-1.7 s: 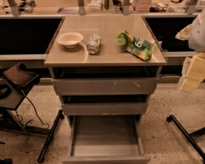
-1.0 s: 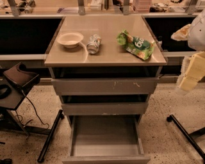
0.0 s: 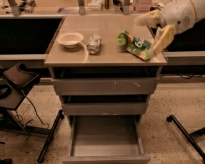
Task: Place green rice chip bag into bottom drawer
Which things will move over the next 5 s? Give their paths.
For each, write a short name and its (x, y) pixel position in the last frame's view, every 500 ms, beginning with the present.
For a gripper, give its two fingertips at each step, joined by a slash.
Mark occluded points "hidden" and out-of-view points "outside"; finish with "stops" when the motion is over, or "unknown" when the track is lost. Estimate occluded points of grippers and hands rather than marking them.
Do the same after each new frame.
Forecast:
robot gripper with yellow fingers: (150, 56)/(135, 21) (147, 47)/(137, 14) (144, 40)/(138, 14) (140, 34)/(138, 19) (137, 29)/(138, 23) (132, 32)/(134, 27) (123, 35)/(129, 31) (113, 39)/(123, 34) (111, 43)/(122, 37) (111, 47)/(122, 40) (109, 46)/(120, 40)

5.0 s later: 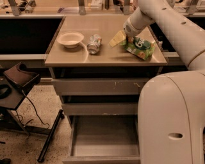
green rice chip bag: (136, 45) (136, 45) (134, 46) (135, 47) (136, 54) (135, 64) (134, 73) (133, 86) (132, 104) (130, 117) (126, 120)
robot gripper with yellow fingers: (109, 46)/(120, 40) (110, 47)/(120, 40) (114, 45)/(117, 42) (116, 45)/(118, 42) (120, 49)/(121, 46) (123, 57)/(124, 54) (122, 66)/(123, 63) (122, 78)/(123, 75) (124, 95)/(125, 92) (125, 107)/(125, 105) (121, 110)/(122, 108)

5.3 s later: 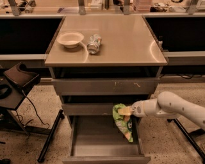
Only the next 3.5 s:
green rice chip bag: (123, 121) (120, 124) (120, 126) (119, 130) (120, 134) (120, 136) stops
robot gripper with yellow fingers: (119, 112)/(119, 110) (117, 115)/(118, 113) (118, 116)/(119, 114) (117, 121)/(118, 120) (117, 125)/(118, 124) (118, 128)/(119, 127) (118, 128)/(119, 127) (115, 128)/(121, 127)

